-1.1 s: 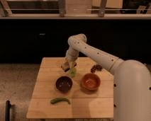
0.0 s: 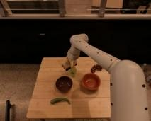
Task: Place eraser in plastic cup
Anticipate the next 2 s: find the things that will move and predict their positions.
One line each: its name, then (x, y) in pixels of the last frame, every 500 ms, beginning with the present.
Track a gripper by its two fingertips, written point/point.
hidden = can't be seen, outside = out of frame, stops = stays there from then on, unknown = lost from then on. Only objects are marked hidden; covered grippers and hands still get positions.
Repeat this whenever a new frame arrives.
dark eraser: (71, 66) (72, 68) (73, 70) stops
robot gripper: (72, 69)/(68, 66) (73, 71)/(69, 68) (74, 72)/(71, 69) stops

